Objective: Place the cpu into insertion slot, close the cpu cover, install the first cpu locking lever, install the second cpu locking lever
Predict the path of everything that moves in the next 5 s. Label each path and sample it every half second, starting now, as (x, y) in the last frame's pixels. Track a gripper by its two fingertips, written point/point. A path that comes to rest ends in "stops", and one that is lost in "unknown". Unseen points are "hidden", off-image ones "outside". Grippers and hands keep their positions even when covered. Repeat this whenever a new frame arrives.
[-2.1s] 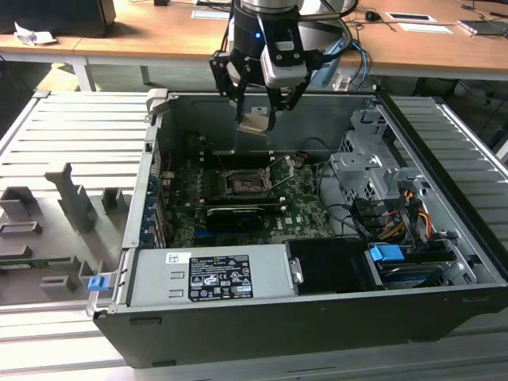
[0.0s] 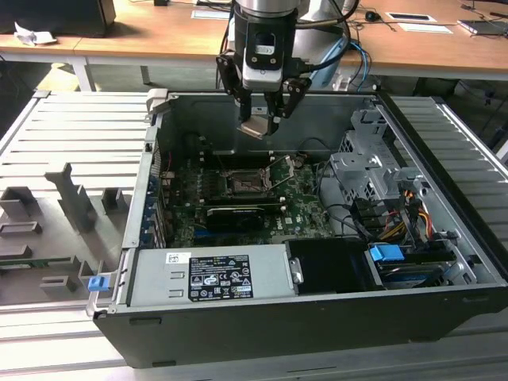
gripper: (270, 135)/(247, 124) (270, 136)/(247, 125) (270, 137)/(249, 125) (270, 138)/(250, 125) (270, 139)/(251, 125) (270, 140)/(253, 125) (269, 141)/(253, 126) (269, 143)/(253, 128) stops

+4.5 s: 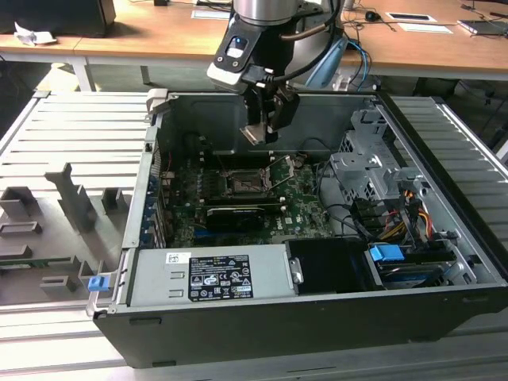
gripper: (268, 144)/(255, 129) (268, 145)/(254, 129) (267, 147)/(254, 131) (267, 148)/(255, 132) (266, 149)/(256, 132) (266, 150)/(256, 133) (266, 151)/(256, 134) stops

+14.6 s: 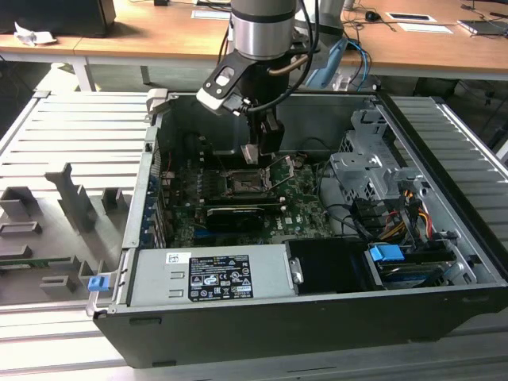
gripper: (263, 165)/(256, 148) (263, 166)/(256, 149) (263, 167)/(256, 150) (263, 167)/(256, 150) (262, 168)/(257, 151) (262, 170)/(257, 152) (261, 171)/(257, 154) (261, 172)/(257, 155) stops

